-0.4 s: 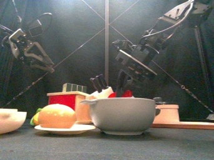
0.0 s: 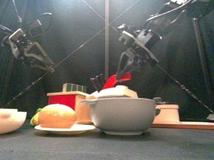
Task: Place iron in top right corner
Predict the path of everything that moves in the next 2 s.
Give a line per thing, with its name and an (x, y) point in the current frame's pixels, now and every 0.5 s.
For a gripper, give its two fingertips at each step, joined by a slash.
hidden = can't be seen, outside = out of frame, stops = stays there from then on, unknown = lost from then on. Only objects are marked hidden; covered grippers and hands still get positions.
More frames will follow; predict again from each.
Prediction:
toy iron with red handle: (117, 89) (144, 74) (169, 100) (171, 112) (171, 117)
right gripper: (117, 80)/(121, 76) (144, 65)/(148, 63) (165, 93)/(168, 91) (168, 104)/(171, 103) (166, 109)/(170, 108)

